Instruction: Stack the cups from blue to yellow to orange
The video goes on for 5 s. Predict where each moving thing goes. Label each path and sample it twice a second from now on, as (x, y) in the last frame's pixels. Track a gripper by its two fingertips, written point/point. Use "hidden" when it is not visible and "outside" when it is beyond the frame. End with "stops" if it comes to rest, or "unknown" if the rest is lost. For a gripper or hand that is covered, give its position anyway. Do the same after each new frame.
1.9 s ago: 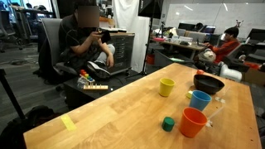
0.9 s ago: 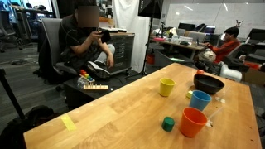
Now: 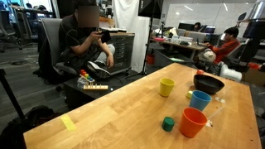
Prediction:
blue cup: (200, 101) (200, 101) (200, 101) (200, 101) (200, 101) (200, 101) (199, 100) (201, 101) (209, 94) (210, 76) (198, 61)
gripper: (241, 69)/(239, 72) (228, 76)/(221, 78) (223, 84)/(212, 87) (217, 89)/(205, 92) (215, 93)/(203, 96) (210, 97)/(203, 99) (205, 98)/(205, 98) (205, 98)/(205, 98) (215, 94)/(215, 94) (216, 70)/(215, 70) (205, 55)/(205, 55)

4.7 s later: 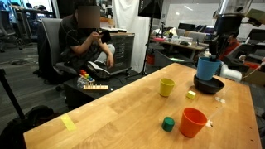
blue cup: (207, 68) (194, 57) (187, 61) (180, 65) (174, 69) (172, 71) (171, 73) (171, 75) (169, 77) (168, 79) (167, 83)
gripper: (213, 64)/(212, 64) (201, 54)/(200, 54) (188, 56)/(188, 55) (183, 64)/(183, 64) (180, 66)/(180, 66) (179, 69)/(178, 69) (178, 70)/(177, 70) (177, 73)/(176, 73) (175, 75)/(174, 75) (175, 76)/(173, 76) (178, 75)/(170, 75)

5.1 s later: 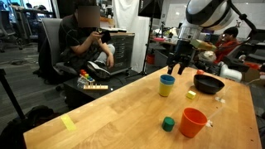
blue cup: (167, 84) (167, 84) (167, 84) (167, 84) (167, 84) (165, 84) (164, 83) (164, 81) (167, 85) (178, 85) (191, 81)
yellow cup: (166, 87) (166, 87) (166, 87) (166, 87) (166, 87) (165, 87) (163, 86) (163, 85) (166, 90) (176, 90) (188, 86)
gripper: (179, 75)/(170, 75) (183, 73)/(172, 73) (183, 73)/(172, 73) (182, 78)/(170, 78) (175, 84)/(167, 84) (169, 85)/(168, 85) (169, 84)/(168, 84) (168, 81)/(167, 81) (169, 85)/(169, 85) (178, 84)/(178, 85) (190, 77)/(190, 78)

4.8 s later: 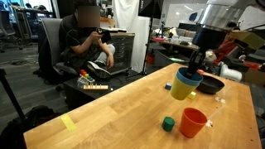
blue cup: (187, 81) (197, 80) (202, 86) (206, 91) (210, 97) (209, 99) (208, 101) (203, 105) (199, 108) (197, 112) (199, 114)
yellow cup: (184, 86) (194, 86) (199, 92) (203, 98) (208, 103) (207, 105) (205, 108) (201, 111) (197, 114) (195, 118) (196, 119)
gripper: (186, 80)/(185, 80) (195, 78)/(195, 79) (202, 83)/(202, 84) (205, 88)/(205, 89) (207, 94)/(208, 95) (208, 97)/(208, 97) (204, 98)/(204, 99) (195, 99)/(195, 100) (194, 106)/(194, 107) (194, 107)/(194, 109) (194, 102)/(195, 111)

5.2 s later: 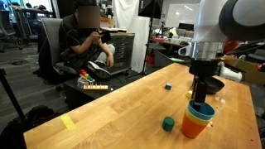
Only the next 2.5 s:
gripper: (194, 99)/(195, 110) (192, 88)/(195, 98) (193, 76)/(193, 84) (194, 73)/(189, 79) stops

